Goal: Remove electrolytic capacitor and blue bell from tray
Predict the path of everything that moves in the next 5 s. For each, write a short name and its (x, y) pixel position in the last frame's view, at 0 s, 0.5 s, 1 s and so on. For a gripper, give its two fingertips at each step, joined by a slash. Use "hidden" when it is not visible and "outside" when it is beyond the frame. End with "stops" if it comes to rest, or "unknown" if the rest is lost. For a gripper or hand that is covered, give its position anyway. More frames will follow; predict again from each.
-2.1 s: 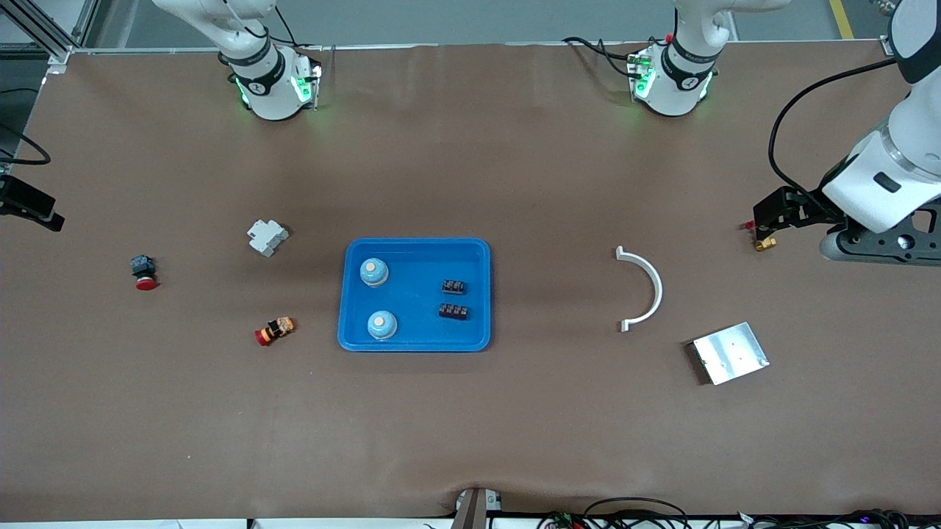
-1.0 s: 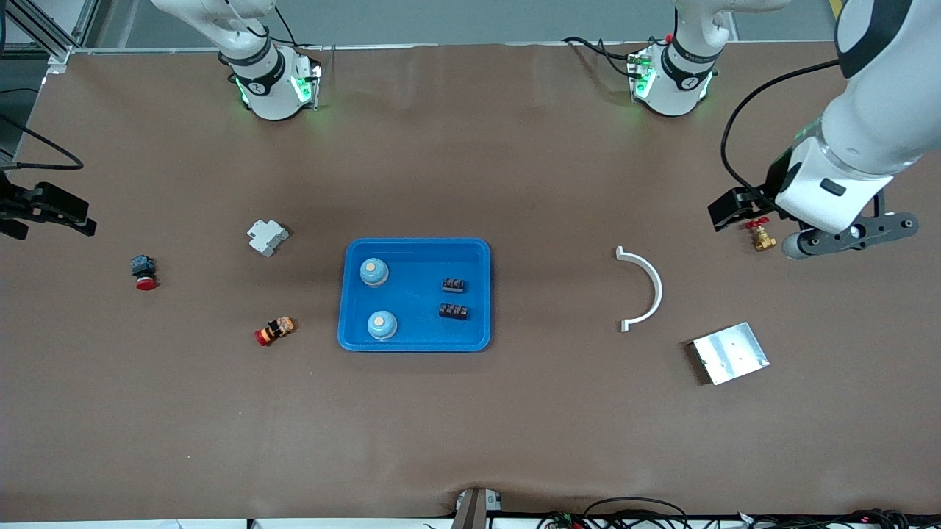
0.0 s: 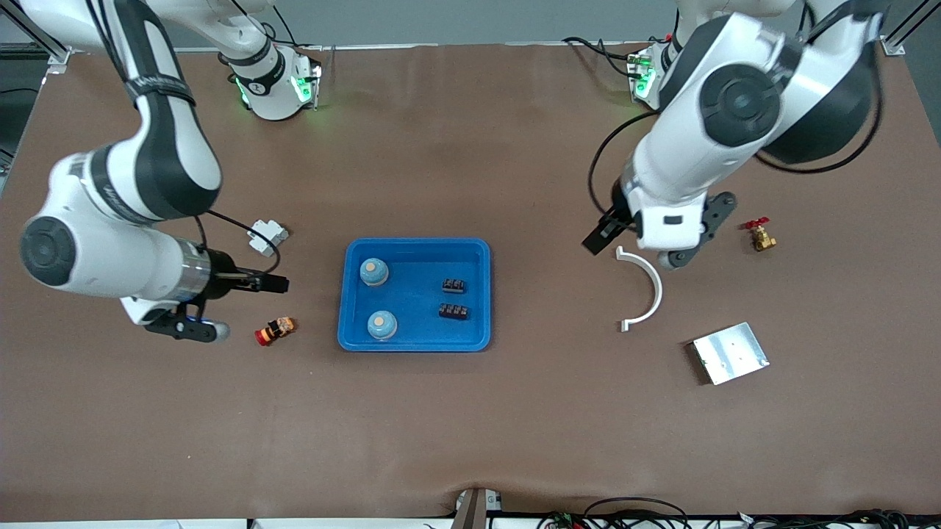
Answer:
light blue bell: (373, 272) (373, 272) (373, 272) (373, 272) (373, 272) (373, 272) (373, 272) (373, 272) (372, 273) (365, 276) (319, 280)
robot's left gripper: (595, 242)/(629, 204) (544, 286)/(558, 242) (518, 304)/(525, 259) (488, 317)/(491, 275) (469, 332)/(471, 292) (460, 348)/(460, 309) (453, 347)/(454, 311) (449, 343)/(452, 308) (450, 342)/(453, 307) (447, 337)/(451, 304) (447, 329)/(448, 316)
robot's right gripper: (241, 278)/(283, 285) (300, 277)/(344, 281) (341, 280)/(379, 289) (357, 266)/(392, 282) (358, 261)/(393, 276) (361, 262)/(395, 276) (361, 262)/(395, 276) (356, 263)/(390, 276) (363, 266)/(387, 275) (360, 272)/(384, 281) (320, 273)/(346, 277)

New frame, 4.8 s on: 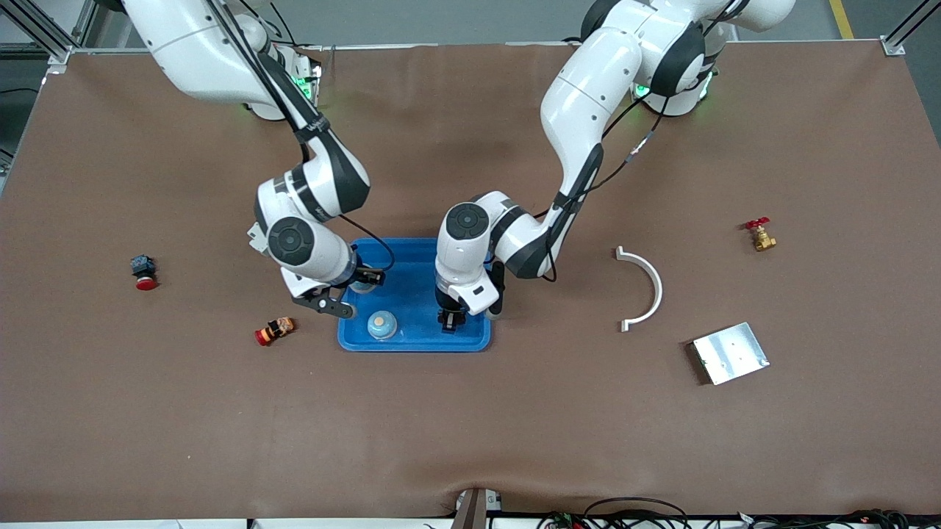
light blue bell: (362, 278) (259, 284) (197, 279) (182, 278) (189, 281) hidden hidden hidden (191, 282) stops
robot's left gripper: (446, 331)/(448, 312) (450, 330)/(451, 317) (455, 330)/(461, 317) (464, 325)/(476, 317) (495, 321)/(510, 315) (523, 312)/(538, 310) (545, 305)/(560, 305) (568, 306)/(582, 309) (590, 298)/(604, 302) (593, 294)/(607, 298) (601, 298)/(615, 301)
robot's right gripper: (351, 273)/(375, 280) (250, 280)/(277, 280) (171, 278)/(199, 274) (165, 277)/(192, 272) (154, 289)/(194, 281) (171, 309)/(212, 298) (256, 306)/(298, 307) (341, 306)/(379, 318) (353, 314)/(389, 327) (365, 311)/(401, 322) (371, 317)/(404, 327)

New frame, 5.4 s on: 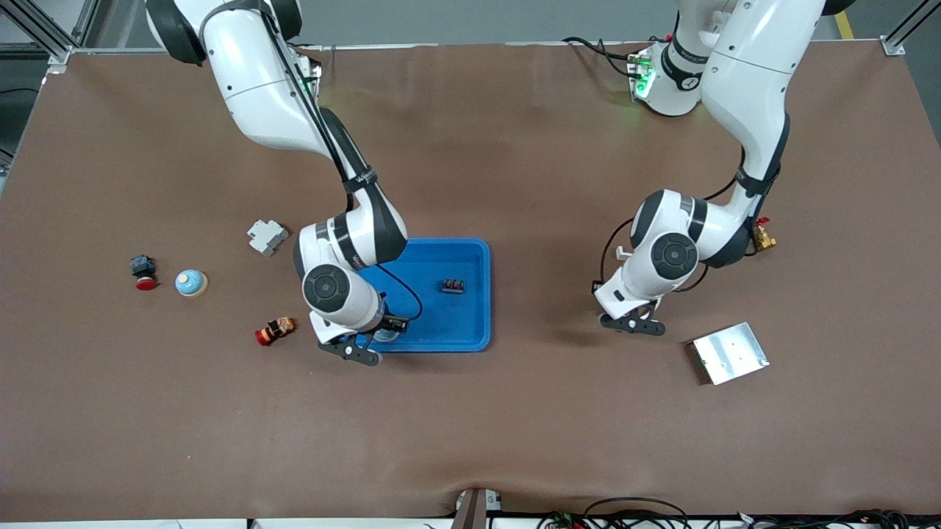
light blue bell: (384, 329) (302, 337) (231, 341) (214, 337) (226, 330) stops
robot's left gripper: (605, 300)/(619, 302) (598, 296)/(611, 297) (593, 293)/(607, 295) (585, 293)/(617, 298) (574, 293)/(615, 292) (552, 305)/(583, 280) (537, 324)/(545, 285) (534, 326)/(530, 286) (510, 317)/(507, 277) (486, 319)/(486, 281) (461, 313)/(462, 276)
robot's right gripper: (374, 320)/(398, 327) (315, 326)/(342, 332) (203, 335)/(232, 334) (200, 330)/(227, 328) (209, 326)/(237, 324) (162, 334)/(205, 332) (79, 291)/(130, 288) (25, 243)/(87, 242) (31, 240)/(92, 243) (12, 227)/(71, 234) (22, 225)/(77, 231)

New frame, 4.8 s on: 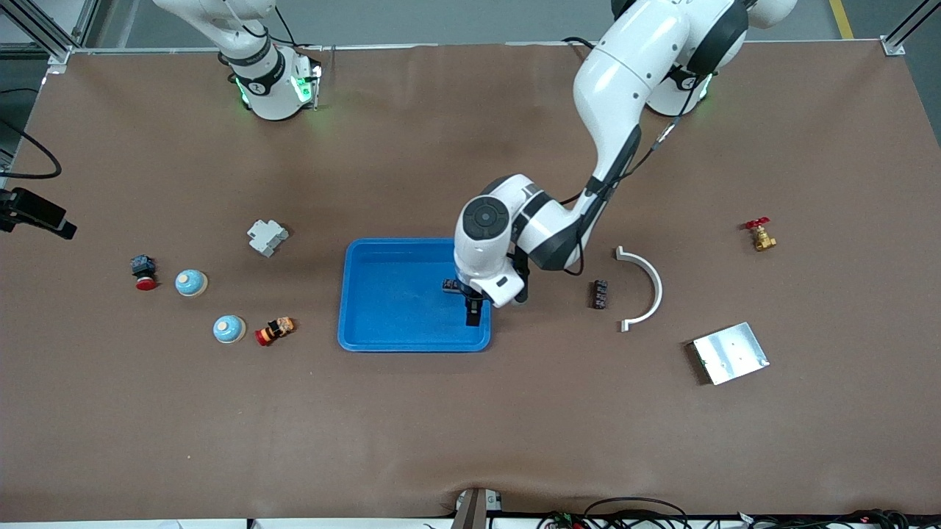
robot's left gripper: (471, 318)/(473, 281) (453, 310)/(454, 275) (454, 314)/(455, 280) (450, 312)/(452, 277) (448, 304)/(449, 284) (449, 304)/(451, 292) (445, 300)/(454, 289) (451, 295)/(461, 285) (468, 303)/(482, 297) (496, 304)/(511, 302) (561, 307)/(577, 309)

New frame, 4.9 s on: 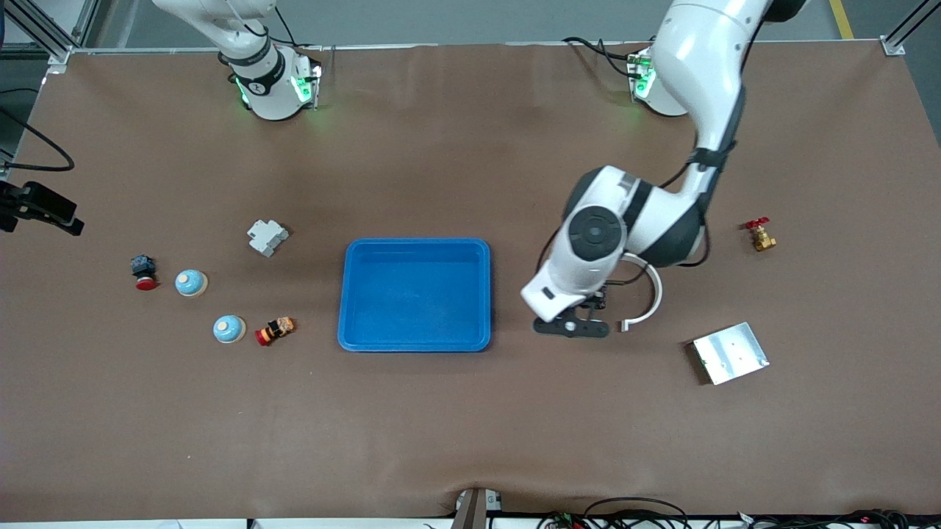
robot's left gripper: (550, 306)/(566, 307) (613, 311)/(630, 314) (675, 317)/(691, 322) (678, 317)/(693, 322) (688, 317)/(703, 320) (681, 309)/(695, 311) (674, 301)/(688, 302) (671, 297)/(685, 298) (671, 296)/(684, 297) (666, 295)/(687, 297) (662, 300)/(701, 304)

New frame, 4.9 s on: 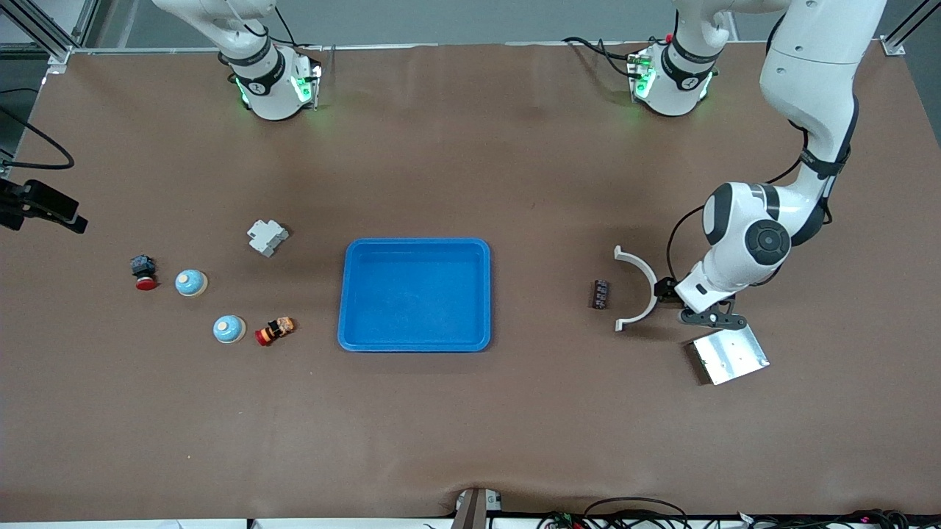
robot's left gripper: (662, 299)/(700, 303) (671, 306)/(712, 311) (677, 314)/(719, 318) (686, 321)/(729, 324) (706, 312)/(753, 315) (743, 278)/(797, 280) (780, 244)/(840, 245) (770, 225)/(834, 229) (778, 209)/(843, 212) (771, 208)/(836, 211) (769, 206)/(836, 209)

